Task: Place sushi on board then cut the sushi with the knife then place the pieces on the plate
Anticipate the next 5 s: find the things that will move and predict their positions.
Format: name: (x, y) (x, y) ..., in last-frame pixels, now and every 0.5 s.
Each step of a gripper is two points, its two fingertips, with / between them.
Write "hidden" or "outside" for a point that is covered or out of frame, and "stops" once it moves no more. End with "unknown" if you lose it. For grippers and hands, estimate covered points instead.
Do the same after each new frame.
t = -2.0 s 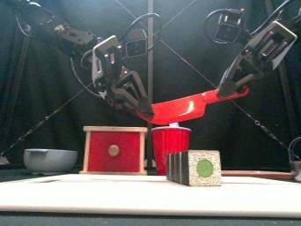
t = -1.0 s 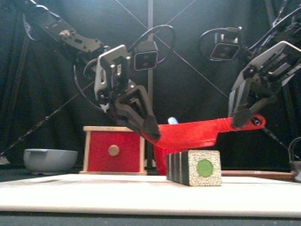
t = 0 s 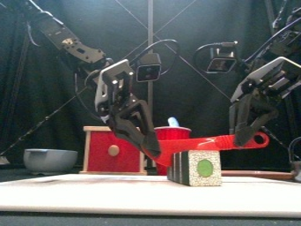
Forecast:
red plastic knife: (200, 148) (199, 157) (195, 155) (198, 143) (203, 132) (203, 134) (202, 136) (198, 137) (197, 132) (197, 133) (198, 141)
robot's left gripper: (141, 154)/(143, 149) (140, 161)/(143, 156) (139, 161)/(141, 158) (144, 129)/(145, 122) (148, 138)/(149, 131) (146, 139)/(147, 131) (144, 138)/(144, 131) (140, 141)/(141, 134) (142, 135)/(142, 128) (141, 135)/(141, 129) (140, 143)/(140, 137)
robot's right gripper: (231, 140)/(227, 142) (230, 153)/(227, 154) (221, 150)/(219, 151) (226, 119)/(222, 121) (230, 119)/(227, 122) (229, 119)/(225, 121) (231, 129)/(228, 131) (229, 132)/(225, 134) (225, 123)/(222, 125) (226, 123)/(222, 126) (228, 131)/(225, 133)

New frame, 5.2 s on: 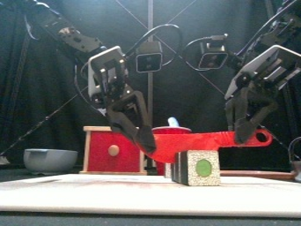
red plastic knife: (198, 144) (200, 158) (200, 144) (201, 130) (205, 125) (206, 130) (207, 138) (209, 146) (211, 153) (211, 158) (215, 153)
toy sushi piece: (201, 168) (201, 168) (201, 168) (201, 168) (201, 168) (201, 168) (202, 168) (203, 168) (205, 168) (206, 169) (210, 169)
robot's left gripper: (138, 149)/(139, 144) (136, 159)/(137, 155) (137, 160)/(138, 156) (142, 132)/(142, 125) (142, 131)/(142, 122) (142, 139)/(142, 131) (139, 152)/(138, 145) (134, 161)/(134, 154) (131, 162)/(131, 155) (127, 165)/(127, 159) (125, 159)/(125, 150)
robot's right gripper: (230, 137)/(226, 139) (235, 153)/(231, 154) (230, 153)/(227, 154) (232, 121)/(228, 124) (243, 116)/(238, 120) (240, 118)/(236, 121) (244, 134)/(239, 136) (252, 144)/(247, 146) (264, 145)/(258, 148) (268, 154)/(263, 157) (275, 144)/(269, 148)

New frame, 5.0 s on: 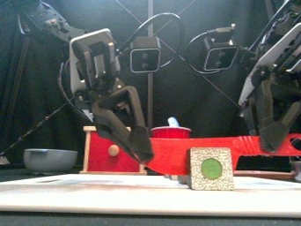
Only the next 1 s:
red plastic knife: (215, 153) (244, 115) (261, 93)
robot's left gripper: (126, 156)/(125, 147) (129, 120)/(128, 99) (129, 113)/(128, 94)
robot's right gripper: (275, 142)/(269, 146) (278, 107)/(271, 112) outside

